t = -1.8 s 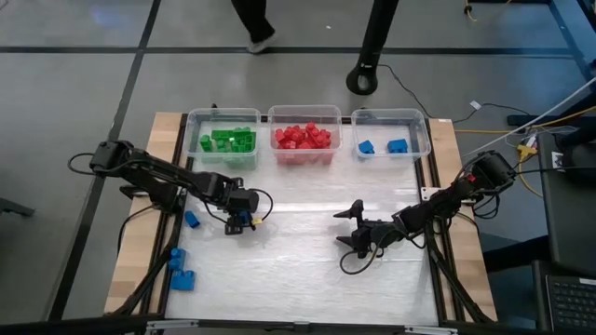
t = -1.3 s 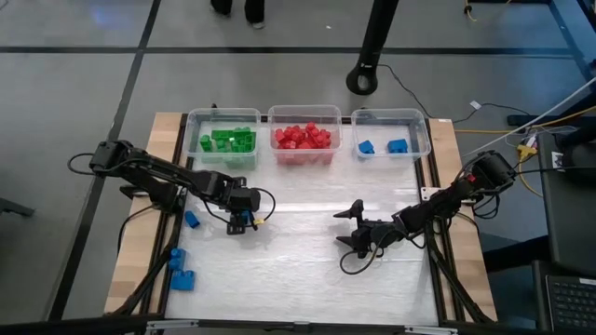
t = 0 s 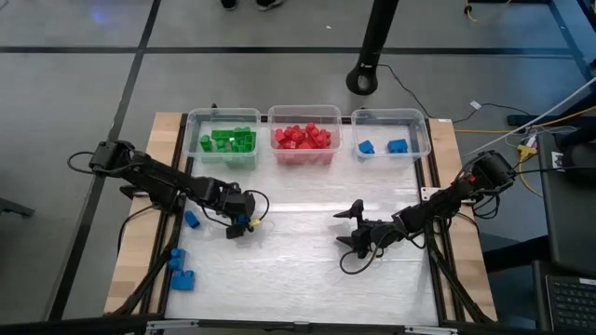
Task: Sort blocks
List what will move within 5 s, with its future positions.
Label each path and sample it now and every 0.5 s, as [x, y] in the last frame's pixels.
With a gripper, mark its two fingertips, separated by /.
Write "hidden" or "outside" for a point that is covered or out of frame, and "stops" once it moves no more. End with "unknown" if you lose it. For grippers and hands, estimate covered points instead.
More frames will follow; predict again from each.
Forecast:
blue toy block: [242, 219] [240, 219] [245, 217] [268, 211] [277, 217] [281, 220] [281, 221] [281, 219] [288, 210] [327, 169] [376, 122]
robot's left gripper: [243, 204]/[245, 226] [240, 203]/[245, 224] [248, 207]/[252, 221] [271, 206]/[273, 221] [283, 213]/[284, 226] [283, 215]/[284, 229] [285, 214]/[285, 228] [285, 214]/[286, 229] [284, 209]/[284, 226] [262, 194]/[266, 212] [261, 195]/[265, 213]
robot's right gripper: [336, 238]/[333, 217] [336, 238]/[334, 217] [336, 238]/[334, 217] [336, 242]/[333, 220] [316, 237]/[312, 218] [292, 230]/[283, 216] [282, 232]/[273, 220] [279, 225]/[275, 220] [282, 219]/[279, 214] [324, 172]/[323, 166] [377, 125]/[380, 116]

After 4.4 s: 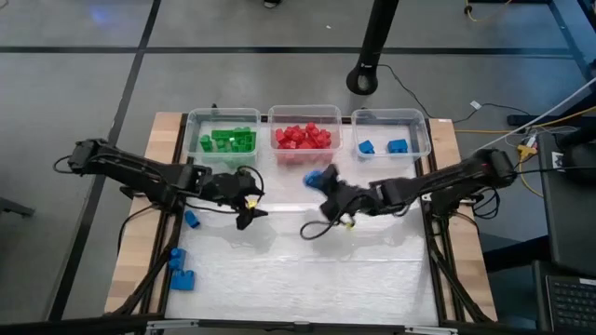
blue toy block: [315, 181] [376, 122] hidden hidden [382, 140] stops
small blue toy block: [192, 219] [192, 219] [192, 219] [192, 219] [192, 219] hidden hidden hidden hidden hidden [225, 216]
robot's left gripper: [265, 194]/[268, 212] [261, 194]/[265, 212] [259, 195]/[264, 213] [229, 195]/[239, 210] [205, 214]/[220, 225] [189, 220]/[203, 231] [210, 219]/[220, 233] [213, 213]/[227, 225] [212, 218]/[229, 223] [212, 218]/[228, 223] [219, 216]/[226, 220]
robot's right gripper: [312, 185]/[309, 179] [374, 126]/[376, 118] [376, 129]/[381, 114] [373, 145]/[377, 125] [356, 167]/[357, 147] [354, 170]/[355, 150] stops

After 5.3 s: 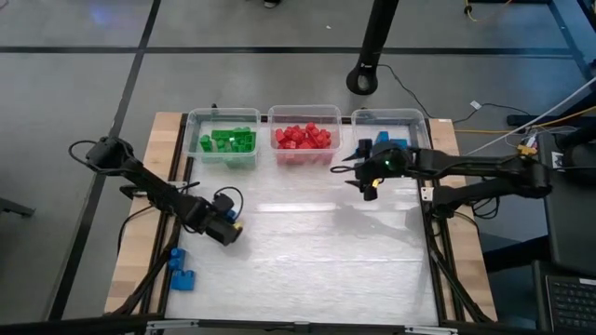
small blue toy block: [229, 216] [265, 221] [279, 217] [282, 214] [283, 213] [290, 205] [324, 172] [378, 134] [381, 136] stops
robot's left gripper: [226, 217]/[231, 221] [266, 217]/[268, 225] [283, 212]/[284, 221] [287, 206]/[288, 215] [287, 207]/[288, 216] [287, 203]/[289, 218] [270, 201]/[273, 217] [261, 200]/[266, 216] [259, 205]/[263, 220] [230, 217]/[236, 230] [212, 242]/[222, 252]
robot's right gripper: [345, 181]/[343, 161] [318, 207]/[313, 186] [296, 220]/[293, 197] [286, 226]/[280, 204] [284, 219]/[281, 209] [285, 218]/[283, 210] [317, 177]/[317, 169] [374, 131]/[378, 123] [375, 134]/[381, 117] [343, 188]/[342, 168] [332, 212]/[330, 194]

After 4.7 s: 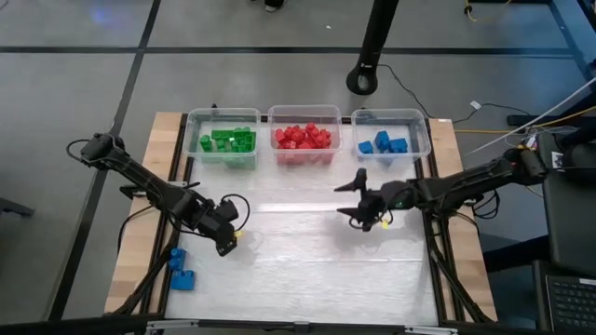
blue two-stud block: [177, 260] [177, 260] [178, 261] [179, 262] [182, 263] [189, 261] [221, 248] [271, 228] [283, 216] [296, 205] [298, 204]
robot's left gripper: [227, 226]/[234, 238] [190, 251]/[203, 259] [176, 248]/[187, 259] [173, 250]/[184, 262] [184, 251]/[193, 263] [190, 259]/[194, 265] [228, 246]/[231, 253] [283, 220]/[284, 229] [306, 203]/[306, 213] [308, 196]/[309, 206] [308, 197]/[308, 209]
robot's right gripper: [337, 207]/[334, 188] [330, 211]/[328, 193] [330, 210]/[328, 193] [330, 210]/[328, 193] [329, 210]/[328, 192] [329, 210]/[328, 192] [331, 210]/[328, 192] [326, 211]/[325, 190] [313, 218]/[313, 195] [296, 220]/[296, 197] [294, 209]/[294, 199]

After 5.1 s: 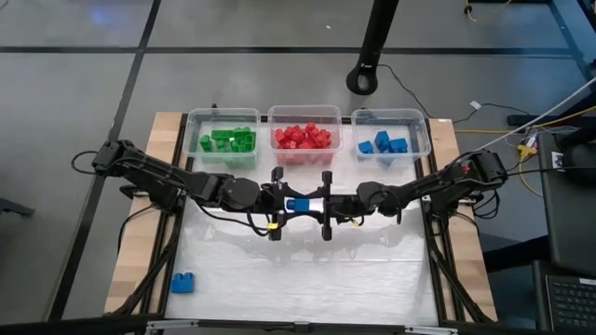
blue two-stud block: [298, 205] [311, 191] [349, 155] [378, 128] [376, 133] stops
robot's left gripper: [308, 197]/[308, 210] [295, 192]/[295, 213] [282, 191]/[285, 208] [282, 189]/[285, 206] [282, 191]/[285, 209] [272, 212]/[272, 230] [254, 232]/[254, 250] [221, 282]/[225, 297] [182, 302]/[187, 313] [194, 275]/[198, 285] [196, 249]/[200, 257]
robot's right gripper: [294, 209]/[294, 199] [307, 194]/[308, 184] [365, 135]/[369, 127] [379, 128]/[383, 120] [383, 137]/[391, 121] [368, 157]/[374, 134] [339, 214]/[336, 190] [327, 222]/[324, 199] [319, 235]/[317, 211] stops

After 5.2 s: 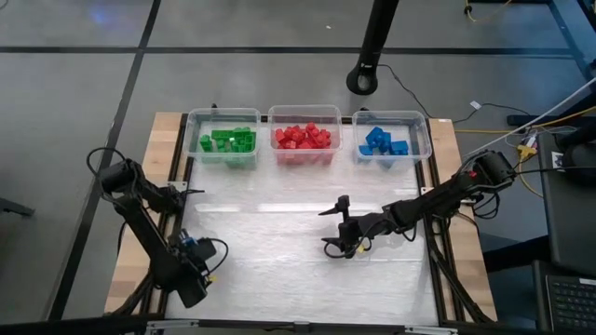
blue two-stud block: hidden hidden hidden [219, 258] [252, 259] [271, 260] [273, 258] [307, 202] [356, 137] hidden hidden
robot's left gripper: [197, 250]/[201, 258] [193, 243]/[198, 254] [191, 236]/[195, 244] [206, 250]/[206, 250] [256, 252]/[256, 252] [274, 248]/[274, 249] [275, 251]/[276, 256] [256, 240]/[256, 251] [252, 231]/[254, 242] [255, 221]/[257, 231] [282, 216]/[280, 223]
robot's right gripper: [321, 239]/[318, 215] [322, 238]/[319, 214] [322, 238]/[319, 214] [320, 246]/[315, 221] [298, 263]/[292, 236] [269, 279]/[262, 251] [265, 269]/[262, 258] [293, 215]/[292, 205] [354, 133]/[357, 124] [373, 128]/[380, 112] [349, 151]/[349, 135]

